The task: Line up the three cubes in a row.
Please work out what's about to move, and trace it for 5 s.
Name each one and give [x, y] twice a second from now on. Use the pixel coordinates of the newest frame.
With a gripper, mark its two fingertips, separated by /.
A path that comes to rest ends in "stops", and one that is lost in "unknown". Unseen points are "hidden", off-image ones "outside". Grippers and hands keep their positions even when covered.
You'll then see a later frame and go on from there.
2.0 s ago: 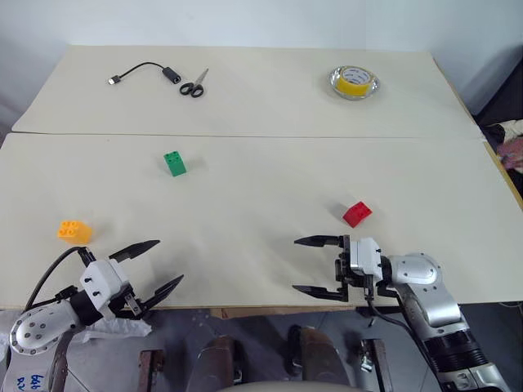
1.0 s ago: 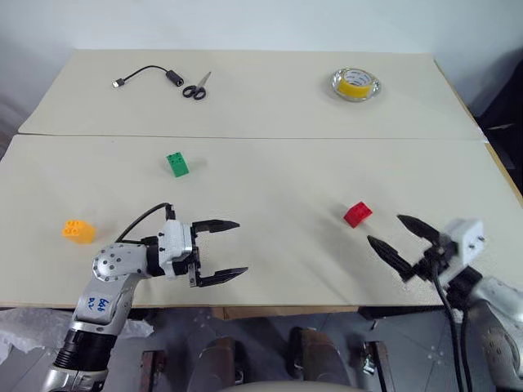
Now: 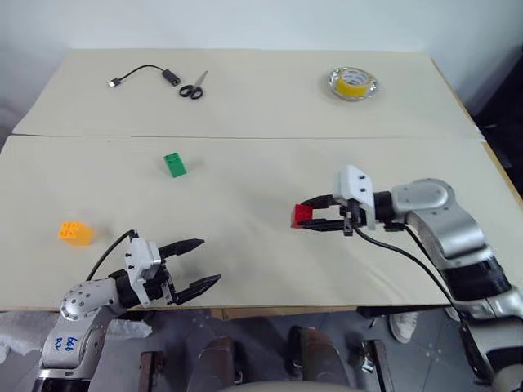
red cube: [302, 216] [283, 220] [289, 221] [293, 222] [294, 222] [297, 222] [296, 222] [295, 222] [290, 221] [295, 222] [295, 222]
green cube: [175, 165] [174, 164] [181, 163] [187, 162] [188, 161] [199, 161] [221, 172] [245, 212] [246, 220] [251, 219] [251, 220]
yellow cube: [75, 233] [74, 234] [81, 229] hidden [87, 225] [91, 221] [90, 221] [89, 222] [83, 226] [90, 222] [90, 222]
left gripper: [205, 241]/[221, 275] [190, 243]/[210, 275] [101, 242]/[142, 249] [124, 190]/[165, 192] [170, 154]/[204, 154] [189, 153]/[210, 157] [213, 162]/[223, 176] [245, 200]/[244, 217] [227, 182]/[234, 218] [95, 229]/[132, 242] [35, 251]/[78, 247]
right gripper: [299, 204]/[297, 224] [277, 209]/[279, 233] [306, 197]/[302, 238] [320, 184]/[306, 223] [304, 181]/[292, 223] [312, 184]/[298, 224] [329, 194]/[314, 233] [341, 215]/[328, 253] [318, 216]/[310, 257] [282, 212]/[281, 264] [274, 212]/[273, 265]

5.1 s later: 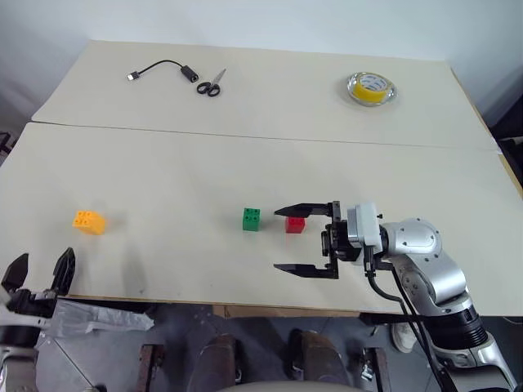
yellow cube: [89, 222] [88, 219] [90, 214] [93, 210] [99, 211] [126, 206] [176, 203] [183, 204] [187, 205] [194, 218] [194, 215]
left gripper: [28, 253]/[71, 247] [46, 233]/[85, 225] [56, 223]/[93, 210] [68, 214]/[101, 199] [85, 211]/[113, 203] [114, 202]/[141, 205] [171, 193]/[194, 210] [179, 194]/[207, 212] [181, 199]/[201, 211] [195, 205]/[205, 229] [203, 195]/[205, 225]
right gripper: [274, 212]/[273, 265] [273, 221]/[273, 273] [273, 226]/[274, 278] [273, 230]/[274, 281] [273, 228]/[273, 278] [276, 229]/[275, 278] [279, 226]/[277, 275] [280, 225]/[276, 274] [283, 225]/[277, 273] [297, 224]/[290, 272] [306, 226]/[300, 270]

